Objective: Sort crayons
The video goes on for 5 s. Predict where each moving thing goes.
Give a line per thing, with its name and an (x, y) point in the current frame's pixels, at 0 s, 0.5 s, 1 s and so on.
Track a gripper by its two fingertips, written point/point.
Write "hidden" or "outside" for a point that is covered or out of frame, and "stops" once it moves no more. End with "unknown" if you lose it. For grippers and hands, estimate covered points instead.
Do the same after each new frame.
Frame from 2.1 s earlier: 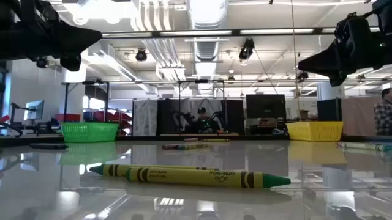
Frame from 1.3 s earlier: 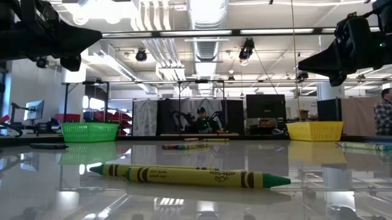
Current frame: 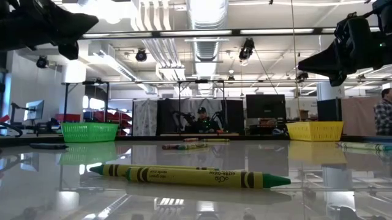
robot's left gripper: (98, 19)/(98, 19) outside outside outside (123, 32)/(123, 32) (147, 70)/(149, 66) (178, 87)/(183, 85) (198, 93)/(202, 91) (175, 82)/(179, 78) (165, 99)/(168, 95) (173, 97)/(176, 94)
robot's right gripper: (298, 76)/(298, 77) (296, 66)/(295, 68) (287, 72)/(287, 75) (278, 80)/(279, 81) (284, 104)/(286, 104) (300, 111)/(302, 110) (324, 117)/(327, 117) (323, 116)/(325, 116) (328, 116)/(331, 115) (359, 121)/(361, 120) (376, 132)/(383, 129)

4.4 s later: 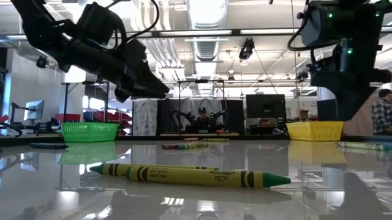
blue crayon: (380, 147) (379, 147) (378, 147) (371, 147) (362, 147) (363, 147) (361, 146) (334, 108) (309, 98) (308, 111) hidden
green crayon: (366, 146) (366, 146) (366, 146) (362, 146) (352, 147) (347, 147) stops
pink-wrapped crayon: (358, 145) (356, 145) (354, 145) (347, 145) (342, 145) stops
robot's left gripper: (165, 97)/(168, 92) (172, 96)/(175, 93) (174, 101)/(176, 98) (174, 101)/(176, 97) (173, 101)/(176, 98) (173, 102)/(175, 99) (173, 102)/(175, 99) (175, 99)/(178, 95) (183, 87)/(186, 83) (180, 94)/(182, 91) (179, 96)/(182, 93)
robot's right gripper: (351, 121)/(353, 120) (371, 128)/(378, 124) (386, 141)/(391, 138) (385, 139)/(391, 136) (350, 140)/(360, 140) (363, 155)/(370, 153) (363, 141)/(363, 141) (320, 104)/(320, 104) (306, 98)/(306, 98) (306, 110)/(306, 110) (306, 112)/(307, 111)

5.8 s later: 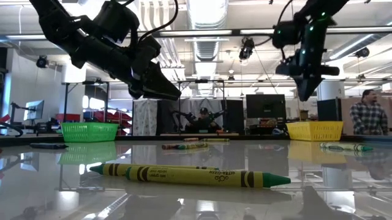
robot's left gripper: (178, 98)/(180, 95) (178, 99)/(180, 95) (178, 99)/(180, 95) (178, 99)/(180, 95) (175, 103)/(177, 100) (173, 108)/(175, 105) (177, 114)/(180, 112) (173, 119)/(177, 117) (179, 107)/(184, 106) (194, 129)/(198, 128) (215, 129)/(218, 129)
robot's right gripper: (302, 99)/(304, 99) (311, 98)/(312, 98) (306, 98)/(312, 100) (308, 105)/(319, 106) (306, 107)/(309, 107) (302, 110)/(312, 110) (306, 114)/(306, 114) (311, 120)/(318, 119) (279, 113)/(287, 114) (271, 114)/(278, 113) (296, 134)/(303, 132)

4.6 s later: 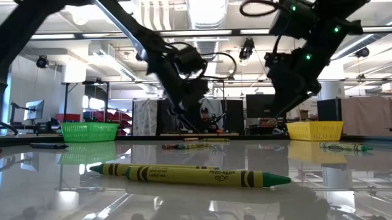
green crayon: (347, 147) (347, 147) (347, 147) (347, 147) (347, 147) (347, 147) (347, 147) (347, 147) (347, 147) (339, 147) (259, 134)
robot's left gripper: (199, 133)/(203, 133) (217, 129)/(220, 128) (212, 142)/(215, 143) (205, 125)/(208, 122) (209, 110)/(212, 107) (206, 111)/(209, 109) (208, 119)/(211, 121) (211, 120)/(215, 120) (201, 128)/(204, 128) (174, 105)/(177, 107) (146, 95)/(149, 94)
robot's right gripper: (274, 119)/(281, 117) (298, 130)/(306, 128) (349, 114)/(356, 118) outside outside outside outside (350, 128)/(357, 126) (342, 152)/(348, 148) (341, 154)/(342, 154) (260, 126)/(260, 126)

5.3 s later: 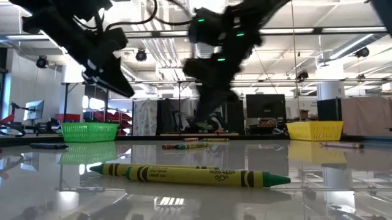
green crayon: (201, 124) (173, 110) (145, 97) (135, 75) (136, 61) (130, 60) (124, 63) (107, 79) (95, 95) hidden hidden
robot's left gripper: (130, 97)/(132, 95) (105, 111)/(107, 110) (99, 90)/(103, 89) (117, 66)/(120, 60) (128, 51)/(128, 41) (136, 47)/(136, 44) (136, 45)/(136, 45) (113, 68)/(113, 68) (92, 100)/(94, 99) (93, 108)/(103, 106) (128, 70)/(133, 65)
robot's right gripper: (190, 120)/(190, 120) (134, 112)/(134, 112) (133, 96)/(133, 96) (138, 67)/(138, 67) (135, 59)/(135, 59) (131, 58)/(131, 58) (130, 55)/(131, 56) (145, 88)/(149, 91) (141, 92)/(145, 95) (154, 105)/(157, 107) (230, 99)/(233, 100)

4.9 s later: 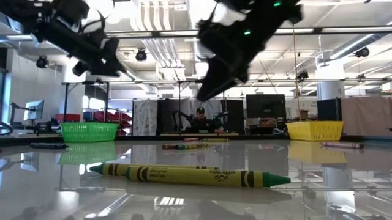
dark green crayon: (154, 170) (154, 170) (154, 170) (154, 170) (154, 170) (154, 170) (154, 170) (154, 170) (173, 166) (174, 98) (132, 94)
robot's left gripper: (121, 75)/(127, 71) (139, 70)/(143, 65) (154, 71)/(157, 66) (164, 87)/(167, 83) (162, 78)/(164, 73) (143, 97)/(142, 92) (135, 107)/(135, 103) (137, 105)/(137, 102) (136, 106)/(137, 103) (135, 105)/(136, 102) (127, 94)/(128, 91)
robot's right gripper: (205, 98)/(208, 99) (280, 111)/(284, 111) (320, 128)/(323, 125) (333, 135)/(338, 131) (238, 120)/(243, 122) (203, 145)/(202, 141) (154, 128)/(157, 129) (104, 165)/(113, 160) (143, 164)/(143, 164) (151, 85)/(151, 85) (122, 80)/(122, 80)

